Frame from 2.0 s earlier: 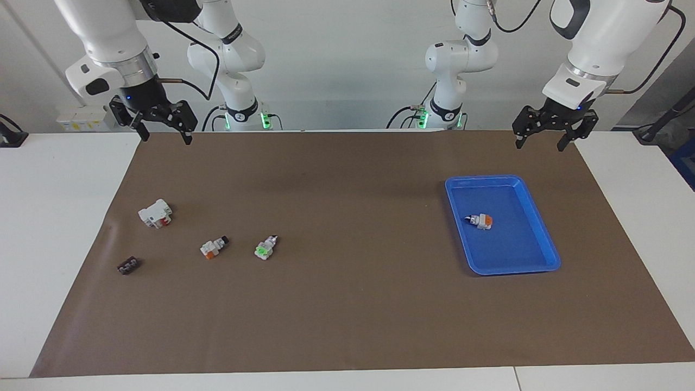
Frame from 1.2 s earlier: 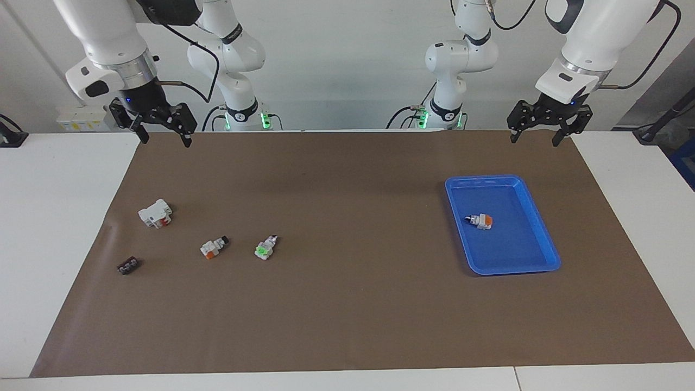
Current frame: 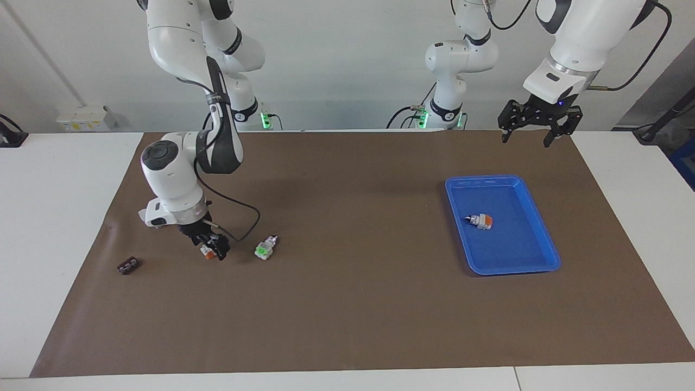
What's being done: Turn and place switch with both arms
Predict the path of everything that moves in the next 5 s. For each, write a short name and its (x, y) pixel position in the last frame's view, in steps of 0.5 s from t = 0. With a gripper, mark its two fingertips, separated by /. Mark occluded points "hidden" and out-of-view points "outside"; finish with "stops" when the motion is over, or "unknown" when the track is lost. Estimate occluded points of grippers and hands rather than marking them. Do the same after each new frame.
white rotary switch with black knob: (214, 248) (214, 248) (214, 248) (212, 248) (236, 233) (289, 190) (344, 154) (376, 156) stops
robot's left gripper: (507, 139)/(546, 143) (507, 139)/(546, 143) (507, 140)/(546, 143) (506, 140)/(545, 143) (504, 140)/(542, 143) (479, 138)/(510, 144) (446, 130)/(466, 135) (412, 129)/(422, 130) (395, 135)/(403, 134) (402, 145)/(406, 144) (394, 150)/(399, 149)
robot's right gripper: (198, 244)/(222, 257) (204, 244)/(225, 259) (201, 242)/(222, 256) (206, 247)/(216, 255) (233, 237)/(238, 243) (291, 191)/(294, 199) (346, 152)/(349, 161) (376, 159)/(378, 168) stops

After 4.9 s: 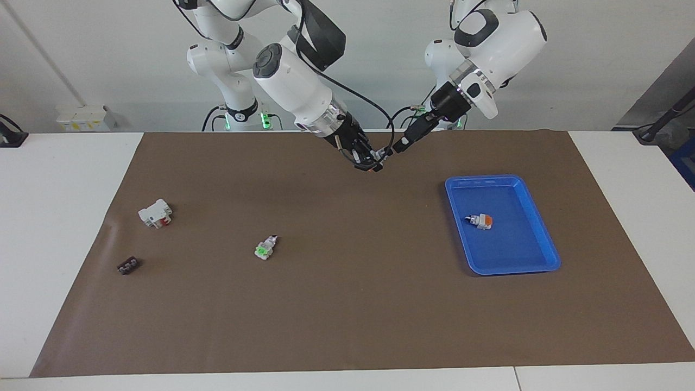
robot's left gripper: (397, 150)/(401, 148) (390, 150)/(394, 148) (388, 150)/(391, 149) (388, 152)/(391, 152) stops

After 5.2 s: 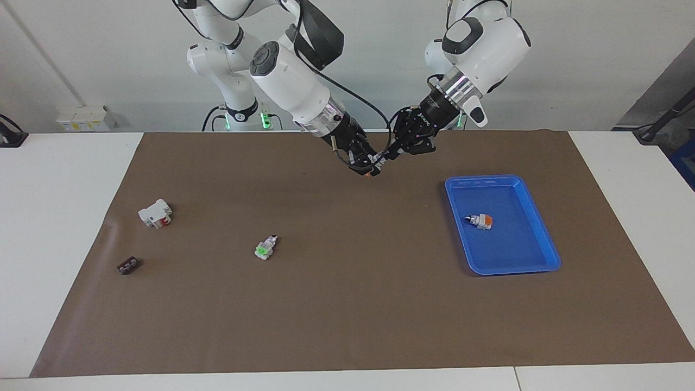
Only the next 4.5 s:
white rotary switch with black knob: (375, 166) (407, 181) (478, 189) (503, 188) (518, 188) (509, 185) stops
robot's left gripper: (390, 158)/(388, 155) (422, 173)/(420, 171) (493, 181)/(492, 179) (527, 177)/(527, 176) (535, 176)/(538, 173) (522, 173)/(529, 169) (475, 149)/(485, 146) (466, 124)/(482, 124) (496, 129)/(519, 132) (496, 133)/(530, 135)
robot's right gripper: (374, 158)/(376, 173) (368, 150)/(373, 176) (331, 163)/(348, 179) (259, 189)/(288, 195) (199, 169)/(234, 175) (155, 148)/(194, 150) (149, 139)/(189, 142) stops

